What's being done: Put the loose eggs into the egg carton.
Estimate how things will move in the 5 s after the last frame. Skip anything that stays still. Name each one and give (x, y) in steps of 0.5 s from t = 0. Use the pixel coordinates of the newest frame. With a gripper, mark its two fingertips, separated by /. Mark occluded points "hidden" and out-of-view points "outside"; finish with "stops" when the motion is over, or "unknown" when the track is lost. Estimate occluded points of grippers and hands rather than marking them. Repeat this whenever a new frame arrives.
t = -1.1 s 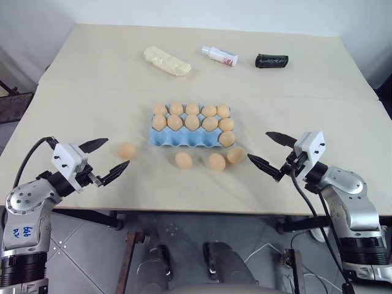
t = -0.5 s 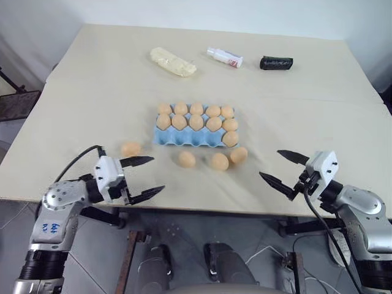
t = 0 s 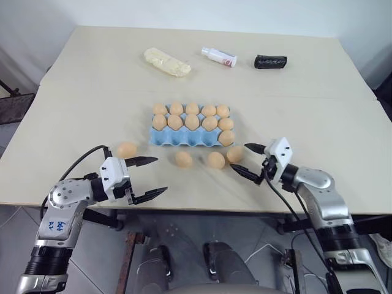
brown egg: (235, 154) (238, 152) (237, 143) (213, 135) stops
brown egg: (216, 160) (212, 161) (203, 164) (201, 167) (205, 167) (204, 165) (206, 166) (203, 157) (197, 146) (193, 138) (193, 138)
left gripper: (158, 159)/(168, 187) (145, 160)/(157, 188) (145, 162)/(157, 189) (146, 156)/(159, 182) (159, 154)/(170, 182) (162, 151)/(172, 179) (142, 159)/(157, 184) (140, 159)/(156, 184) (139, 159)/(155, 183) (138, 158)/(155, 182) (143, 151)/(158, 176)
right gripper: (244, 145)/(230, 164) (237, 142)/(225, 156) (233, 132)/(223, 147) (220, 124)/(208, 142) (256, 144)/(240, 163) (258, 152)/(242, 174) (206, 151)/(195, 175) (202, 140)/(191, 164) (200, 126)/(188, 151) (209, 121)/(196, 146) (262, 153)/(251, 177)

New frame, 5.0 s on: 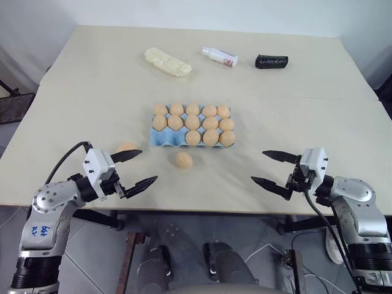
brown egg: (184, 160) (184, 160) (184, 162) (177, 158) (170, 149) (170, 143) (170, 137) (172, 137) (175, 137) (177, 136) (181, 136)
brown egg: (127, 151) (126, 152) (127, 151) (124, 152) (122, 153) (122, 153) (121, 153) (122, 151) (124, 149) (132, 145) (153, 129)
left gripper: (143, 151)/(158, 176) (133, 156)/(149, 179) (121, 163)/(140, 184) (120, 161)/(140, 183) (119, 159)/(140, 180) (115, 158)/(136, 178) (111, 158)/(133, 177) (108, 154)/(130, 167) (118, 144)/(137, 155) (130, 136)/(144, 143) (150, 120)/(164, 131)
right gripper: (262, 153)/(251, 177) (205, 145)/(195, 173) (183, 149)/(174, 174) (176, 148)/(168, 167) (183, 145)/(177, 161) (206, 145)/(200, 166) (230, 145)/(223, 172) (228, 146)/(220, 173) (226, 146)/(217, 174) (224, 144)/(214, 172) (224, 143)/(214, 170)

